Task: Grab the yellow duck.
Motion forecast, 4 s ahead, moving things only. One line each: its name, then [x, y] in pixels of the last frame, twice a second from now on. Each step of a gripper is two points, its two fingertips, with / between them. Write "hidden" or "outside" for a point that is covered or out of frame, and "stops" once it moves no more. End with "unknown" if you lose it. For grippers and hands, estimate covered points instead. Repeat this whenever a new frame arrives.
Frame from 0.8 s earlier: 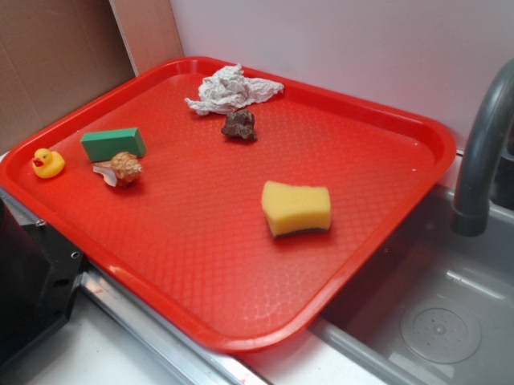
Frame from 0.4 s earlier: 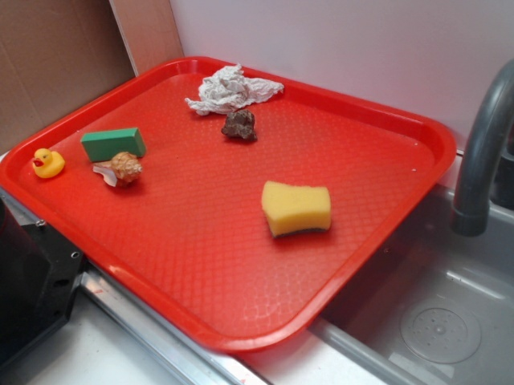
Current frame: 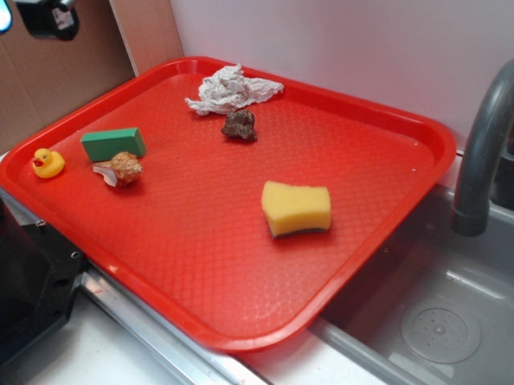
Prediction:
yellow rubber duck: [48, 164] [48, 164] [48, 164] [48, 164] [48, 164] [57, 131] [55, 38] [68, 14] [76, 0]
robot's right gripper: [2, 31]/[57, 37] [10, 64]/[39, 84] [2, 106]/[12, 136] [40, 140]/[44, 171] [43, 159]/[48, 187] [45, 139]/[54, 161] [67, 32]/[96, 51] outside [93, 7]/[124, 11]

